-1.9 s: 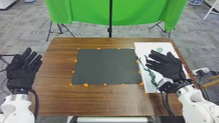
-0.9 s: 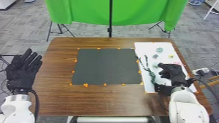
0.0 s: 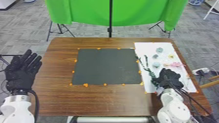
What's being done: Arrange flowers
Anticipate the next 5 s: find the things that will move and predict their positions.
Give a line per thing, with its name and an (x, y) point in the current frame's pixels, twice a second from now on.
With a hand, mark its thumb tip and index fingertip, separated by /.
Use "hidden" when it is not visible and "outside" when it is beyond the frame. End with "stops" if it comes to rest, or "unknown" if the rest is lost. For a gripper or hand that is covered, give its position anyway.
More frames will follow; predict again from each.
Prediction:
green leafy sprig: (154, 79) (154, 79) (145, 71) (120, 68) (103, 69) (95, 73) (95, 75) (93, 75) (91, 75) stops
left robot hand: (16, 57)/(30, 50) (9, 59)/(24, 52) (3, 65)/(17, 57) (2, 66)/(16, 58) (10, 62)/(25, 56) (13, 61)/(28, 55) (10, 64)/(25, 58) (13, 64)/(28, 58) (15, 64)/(29, 58) (11, 66)/(25, 59) (5, 68)/(20, 62)
right robot hand: (154, 80)/(160, 73) (154, 79)/(157, 74) (144, 72)/(147, 67) (119, 68)/(123, 63) (102, 69)/(106, 64) (93, 69)/(97, 64) (96, 73)/(100, 67) (94, 77)/(96, 70) (94, 78)/(97, 70) (117, 67)/(123, 60) (168, 70)/(178, 64)

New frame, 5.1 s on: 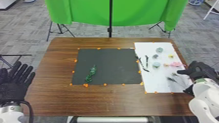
thin branched stem with buds: (179, 81) (181, 81) (174, 75) (147, 67) (112, 75) (107, 77) (107, 77) (106, 77) (103, 76) stops
left robot hand: (3, 69)/(19, 62) (5, 69)/(21, 63) (7, 70)/(22, 64) (10, 70)/(25, 64) (17, 68)/(31, 63) (17, 67)/(31, 62) (15, 68)/(29, 63) (15, 68)/(30, 63) (15, 69)/(29, 64) (13, 71)/(28, 65) (13, 72)/(28, 66)
right robot hand: (178, 72)/(190, 66) (183, 83)/(189, 76) (175, 75)/(179, 71) (149, 67)/(153, 61) (113, 73)/(116, 65) (109, 73)/(114, 66) (116, 73)/(123, 67) (110, 79)/(115, 73) (111, 76)/(117, 70) (127, 68)/(133, 62) (142, 60)/(147, 53)

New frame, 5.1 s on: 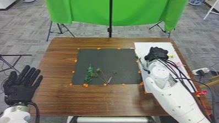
dark forked twig: (143, 63) (142, 65) (141, 67) (134, 70) (126, 73) (120, 76) (120, 76) (120, 76) (120, 76) hidden hidden
white flower with green centre: hidden hidden hidden hidden hidden (157, 66) hidden hidden hidden (82, 68) (81, 70)
left robot hand: (13, 72)/(28, 66) (16, 72)/(30, 66) (18, 71)/(32, 66) (20, 71)/(34, 66) (22, 71)/(36, 66) (24, 71)/(38, 66) (24, 71)/(38, 66) (25, 71)/(38, 66) (24, 71)/(38, 66) (24, 69)/(37, 64) (25, 68)/(38, 63)
right robot hand: (145, 58)/(150, 52) (143, 61)/(147, 54) (141, 63)/(144, 56) (135, 65)/(139, 59) (128, 68)/(134, 63) (127, 68)/(133, 63) (145, 62)/(149, 57) (153, 69)/(155, 62) (150, 68)/(151, 61) (93, 68)/(91, 62) (81, 69)/(79, 63)

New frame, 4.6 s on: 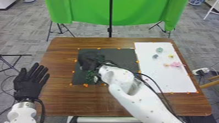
white flower with green centre: (82, 68) (81, 70) (81, 73) (80, 74) stops
small pink and yellow daisy: (166, 65) (166, 65) (166, 65) (166, 65) (166, 65) (166, 65) (147, 63) (124, 60) (100, 57) (93, 59) (91, 61)
left robot hand: (24, 68)/(37, 63) (26, 68)/(39, 63) (28, 68)/(41, 63) (28, 68)/(41, 63) (26, 69)/(39, 64) (24, 70)/(37, 65) (25, 70)/(38, 65) (27, 70)/(40, 65) (29, 69)/(42, 64) (29, 67)/(42, 62) (29, 65)/(43, 61)
right robot hand: (82, 68)/(79, 62) (81, 70)/(78, 63) (79, 72)/(77, 64) (92, 72)/(91, 64) (126, 70)/(127, 63) (160, 68)/(162, 62) (148, 65)/(150, 59) (125, 61)/(125, 55) (101, 57)/(101, 51) (94, 60)/(93, 54) (91, 63)/(91, 56)

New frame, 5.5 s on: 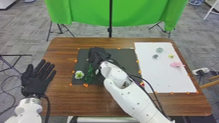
small pink and yellow daisy: (90, 60) (90, 60) (92, 63) (95, 66) hidden hidden (95, 65) (95, 65) (93, 63) stops
right robot hand: (89, 61)/(90, 55) (90, 61)/(90, 55) (91, 62)/(92, 56) (91, 64)/(93, 57) (89, 67)/(92, 59) (88, 65)/(91, 58) (89, 65)/(92, 57) (93, 66)/(97, 58) (92, 66)/(96, 58) (90, 63)/(94, 56) (107, 60)/(112, 53)

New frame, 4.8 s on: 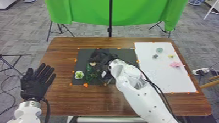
large pink flower: (176, 65) (176, 65) (176, 65) (171, 65) (128, 60) (94, 68) (93, 72) (95, 73) stops
left robot hand: (30, 68)/(43, 64) (28, 69)/(41, 64) (27, 70)/(40, 65) (29, 71)/(42, 67) (29, 72)/(43, 67) (35, 69)/(48, 65) (37, 68)/(50, 64) (36, 68)/(49, 64) (35, 69)/(48, 64) (33, 70)/(47, 65) (33, 71)/(46, 66)
right robot hand: (89, 61)/(93, 54) (144, 58)/(149, 50) (173, 67)/(178, 59) (172, 65)/(175, 60) (129, 60)/(129, 54) (95, 67)/(94, 61) (95, 71)/(93, 65) (104, 69)/(102, 61) (127, 63)/(127, 54) (152, 59)/(152, 52) (142, 58)/(142, 53)

